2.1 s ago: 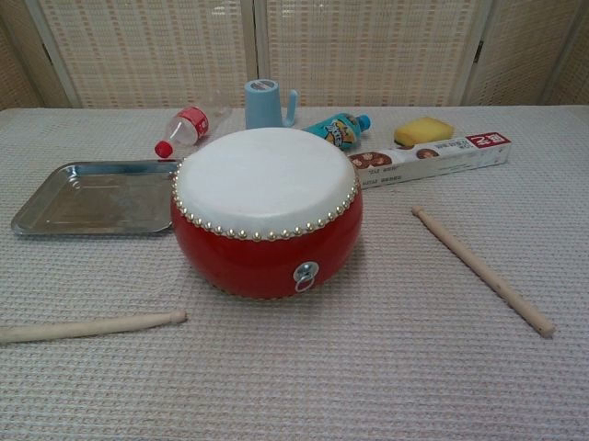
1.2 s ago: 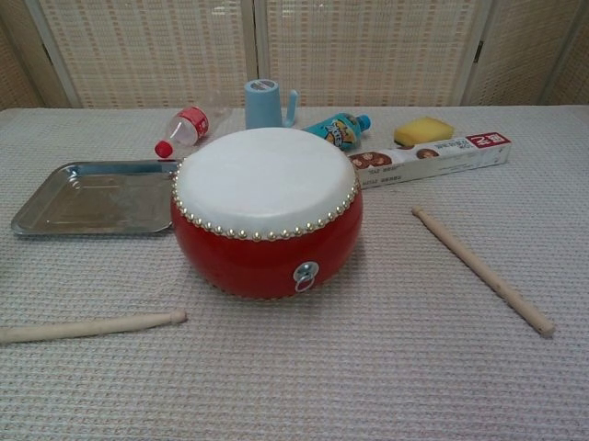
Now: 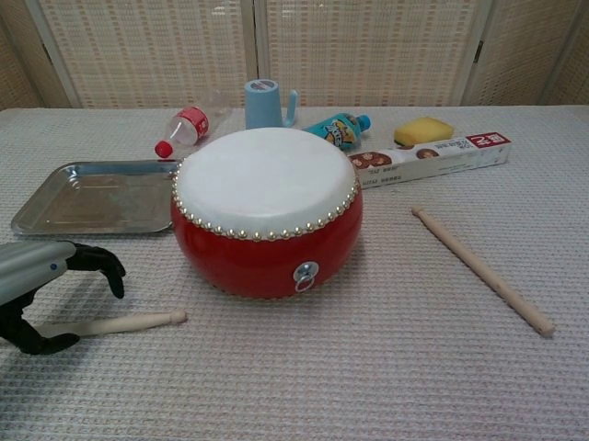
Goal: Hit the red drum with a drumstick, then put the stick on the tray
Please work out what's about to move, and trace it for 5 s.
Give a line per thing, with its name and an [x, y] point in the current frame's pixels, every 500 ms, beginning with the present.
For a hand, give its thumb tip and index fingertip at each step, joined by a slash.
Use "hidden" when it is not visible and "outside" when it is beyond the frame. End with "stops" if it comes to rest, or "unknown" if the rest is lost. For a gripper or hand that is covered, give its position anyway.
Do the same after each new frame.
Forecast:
wooden drumstick: [84, 328] [84, 328] [83, 331] [81, 333] [81, 329] [76, 299] [64, 228] [38, 196] [32, 218] [29, 224] [35, 209]
left robot hand: [78, 338]/[121, 297] [94, 344]/[128, 306] [102, 350]/[132, 319] [107, 347]/[130, 328] [110, 345]/[127, 334] [103, 313]/[117, 296] [65, 233]/[77, 211] [19, 192]/[49, 174] [17, 208]/[25, 179] [38, 205]/[46, 182] [68, 178]/[69, 160]

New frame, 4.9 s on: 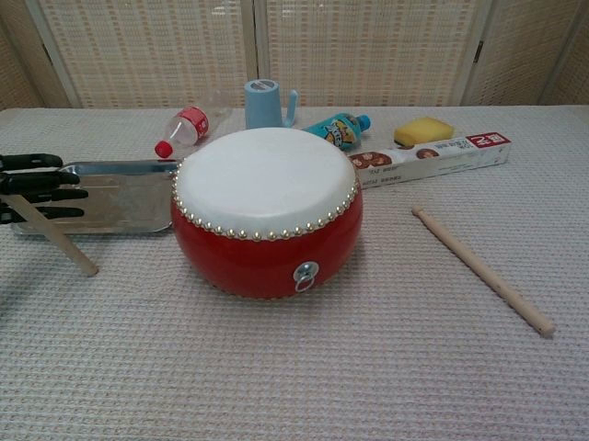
wooden drumstick: [32, 215] [47, 186] [87, 186] [85, 192] [80, 193] [81, 194] [77, 194] [77, 194] [78, 195] [75, 210] [66, 220]
left robot hand: [59, 182]/[63, 163] [104, 164]/[93, 147] [114, 164]/[98, 149] [110, 175]/[97, 162] [100, 172]/[93, 166] [104, 179]/[95, 174] [103, 185]/[98, 184] [100, 185]/[102, 196] [113, 217]/[109, 210] [120, 237]/[106, 218] [122, 255]/[100, 225]

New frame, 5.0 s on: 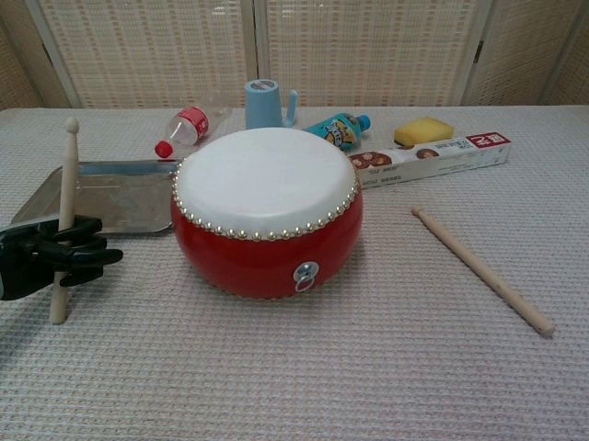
wooden drumstick: [66, 220] [63, 225] [60, 227] [41, 150] [122, 101] [180, 118] [180, 118] [177, 130] [177, 126] [171, 106] [173, 99]
left robot hand: [122, 255]/[100, 225] [118, 266]/[97, 235] [103, 264]/[90, 243] [77, 188]/[68, 163] [125, 129]/[127, 106] [167, 141]/[178, 122] [168, 141]/[179, 121] [164, 150]/[178, 133] [167, 151]/[179, 131] [171, 132]/[176, 109] [171, 124]/[176, 102]

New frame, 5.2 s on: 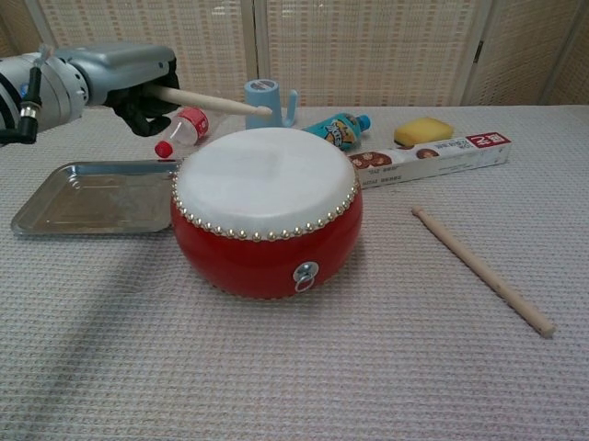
wooden drumstick: [174, 96] [178, 120] [178, 108] [178, 123] [182, 119] [184, 129] [181, 133] [178, 127] [174, 121] [172, 127] [173, 122]
left robot hand: [170, 120]/[176, 99] [172, 141]/[180, 123] [173, 131]/[179, 111] [172, 146]/[179, 125] [176, 143]/[182, 122] [176, 150]/[184, 131] [173, 156]/[181, 137] [174, 152]/[180, 132] [173, 147]/[177, 125] [170, 151]/[175, 130] [176, 149]/[178, 125]

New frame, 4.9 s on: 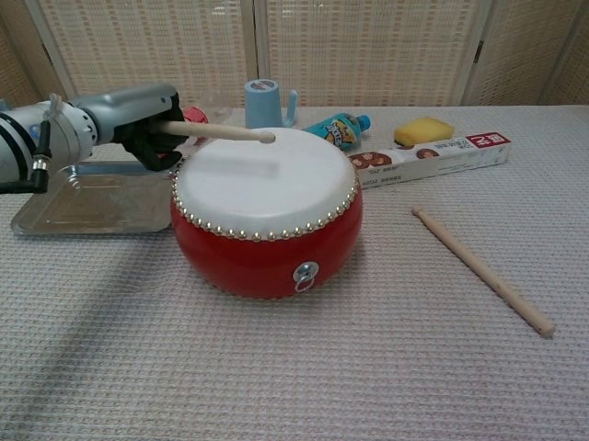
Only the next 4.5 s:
wooden drumstick: [177, 128] [157, 101] [105, 102] [116, 150] [117, 159] [122, 167] [138, 189] [135, 195] [134, 198] [132, 198]
left robot hand: [181, 155]/[183, 131] [153, 123]/[156, 102] [106, 126]/[108, 107] [115, 171]/[119, 153] [114, 175]/[126, 155] [113, 180]/[139, 148] [108, 191]/[136, 132] [92, 172]/[117, 111] [42, 137]/[65, 80] outside

